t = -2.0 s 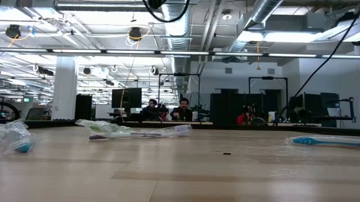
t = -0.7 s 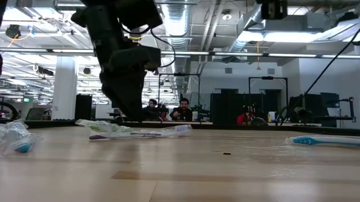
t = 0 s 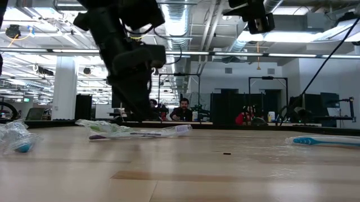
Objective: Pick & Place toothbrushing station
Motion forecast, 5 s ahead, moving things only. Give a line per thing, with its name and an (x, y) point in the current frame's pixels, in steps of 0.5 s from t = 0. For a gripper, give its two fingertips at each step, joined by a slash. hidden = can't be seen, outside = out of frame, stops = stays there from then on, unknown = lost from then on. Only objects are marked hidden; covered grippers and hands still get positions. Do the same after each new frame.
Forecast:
purple toothbrush in clear wrapper: (141, 134) (141, 134) (142, 134) (147, 133) (162, 117) (170, 111) (175, 109) (180, 106) (181, 109) (182, 109) (182, 106)
green toothbrush in clear wrapper: (105, 127) (105, 127) (107, 127) (112, 127) (124, 114) (131, 110) (137, 110) (144, 109) (145, 117) (142, 123) (142, 127)
robot's left gripper: (145, 120)/(151, 118) (133, 128)/(138, 130) (130, 141)/(135, 146) (133, 143)/(134, 144) (155, 116)/(156, 116) (158, 117)/(159, 117) (161, 126)/(161, 126) (176, 109)/(176, 109) (178, 109)/(178, 109) (177, 111)/(177, 110) (178, 104)/(178, 104)
robot's right gripper: outside/(227, 12) outside/(228, 12) outside/(230, 14) outside/(232, 13) outside/(235, 13) stops

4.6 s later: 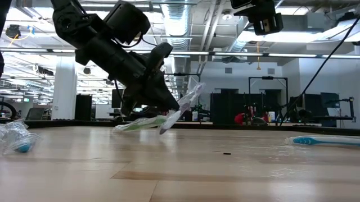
purple toothbrush in clear wrapper: (182, 108) (182, 105) (182, 102) (197, 71) (195, 26) (188, 1) (196, 25) (185, 34) (184, 57) (184, 55) (180, 61)
green toothbrush in clear wrapper: (142, 123) (141, 127) (141, 131) stops
robot's left gripper: (178, 108)/(178, 108) (178, 103)/(178, 103) (178, 101)/(178, 101) (195, 72)/(195, 72) (193, 27)/(193, 27) (190, 1)/(190, 1) (195, 24)/(195, 24) (182, 33)/(182, 33) (181, 56)/(181, 56) (180, 55)/(180, 55) (168, 68)/(168, 68)
robot's right gripper: outside/(238, 13) outside/(237, 13) outside/(237, 14) outside/(241, 8) outside/(236, 12) outside/(226, 14) outside/(234, 18) (223, 2)/(233, 26) (226, 14)/(239, 35) (216, 34)/(231, 53) (200, 33)/(213, 52)

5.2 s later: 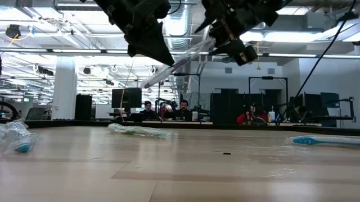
purple toothbrush in clear wrapper: (179, 63) (182, 62) (187, 58) (189, 57) (191, 59) (194, 54) (195, 52) stops
robot's left gripper: (173, 64)/(173, 64) (177, 62)/(177, 62) (180, 61)/(180, 61) (183, 58)/(183, 58) (188, 58)/(188, 58) (188, 57)/(188, 57) (188, 57)/(188, 57) (190, 55)/(190, 55) (191, 54)/(191, 54) stops
robot's right gripper: (199, 34)/(211, 54) (197, 36)/(209, 55) (197, 36)/(209, 56) (197, 37)/(209, 56) (200, 39)/(208, 51) (201, 33)/(209, 47) (204, 35)/(208, 43) (205, 34)/(208, 40) (206, 26)/(212, 38) (211, 30)/(216, 38) (211, 32)/(215, 40)

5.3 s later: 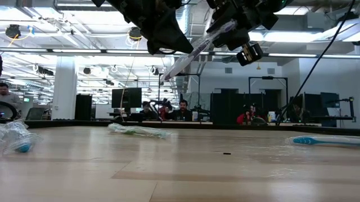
purple toothbrush in clear wrapper: (197, 49) (199, 49) (200, 46) (199, 46) (199, 46) (199, 47) (200, 45) (197, 39) (219, 27) hidden hidden
robot's left gripper: (192, 52)/(192, 52) (192, 51)/(192, 51) (192, 49)/(192, 49) (191, 49)/(191, 49) (191, 50)/(191, 50) (191, 50)/(191, 50) (192, 49)/(192, 49) (189, 42)/(189, 41) (165, 35)/(168, 26) (164, 33)/(169, 22) (163, 23)/(170, 8)
robot's right gripper: (211, 31)/(215, 40) (211, 27)/(218, 40) (210, 28)/(216, 39) (210, 27)/(215, 37) (210, 26)/(216, 36) (211, 26)/(217, 36) (214, 29)/(215, 32) (215, 27)/(215, 28) (242, 8)/(243, 9) outside outside

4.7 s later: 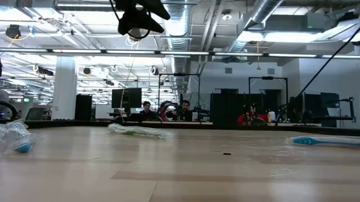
robot's left gripper: (164, 31)/(169, 20) (163, 17)/(170, 1) (159, 4)/outside (159, 0)/outside outside (166, 1)/outside outside outside outside stops

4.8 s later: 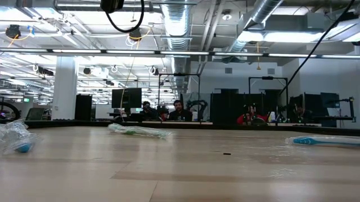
robot's left gripper: outside outside outside outside outside outside outside (175, 2)/outside (178, 21)/(186, 2) (153, 54)/(164, 40) (142, 80)/(158, 71)

